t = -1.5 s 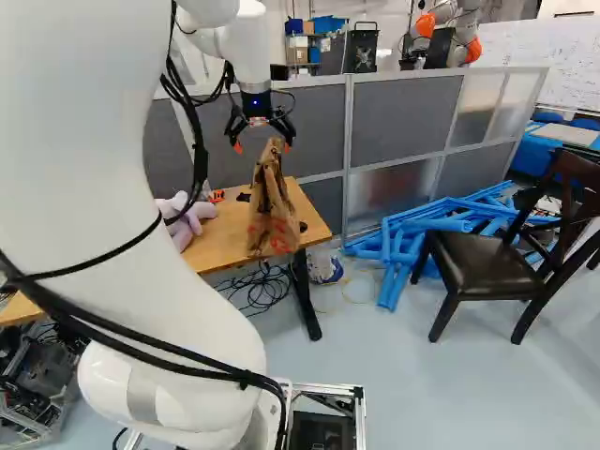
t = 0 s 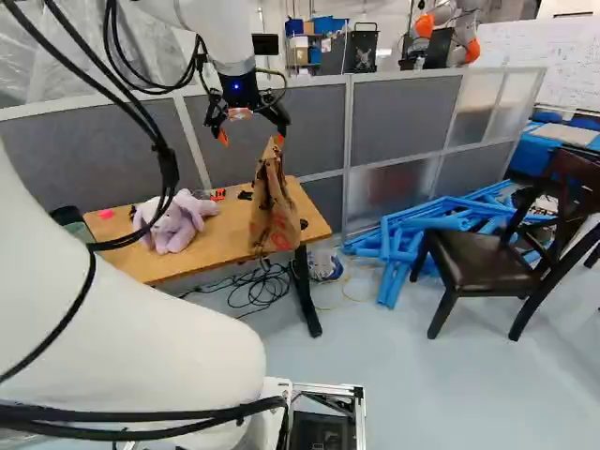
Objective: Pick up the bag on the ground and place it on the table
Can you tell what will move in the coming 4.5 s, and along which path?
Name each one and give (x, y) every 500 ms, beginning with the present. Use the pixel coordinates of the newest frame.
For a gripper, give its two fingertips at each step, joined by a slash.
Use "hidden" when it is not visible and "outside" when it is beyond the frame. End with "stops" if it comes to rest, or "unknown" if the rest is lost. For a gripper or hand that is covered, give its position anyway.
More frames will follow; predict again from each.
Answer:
black gripper with orange fingertips: (226, 145)/(279, 144) (226, 145)/(279, 143) (226, 145)/(280, 144) (227, 146)/(281, 145) (231, 150)/(284, 148) (238, 158)/(289, 155) (248, 168)/(295, 164) (255, 180)/(300, 175) (257, 189)/(300, 185) (259, 199)/(301, 194)

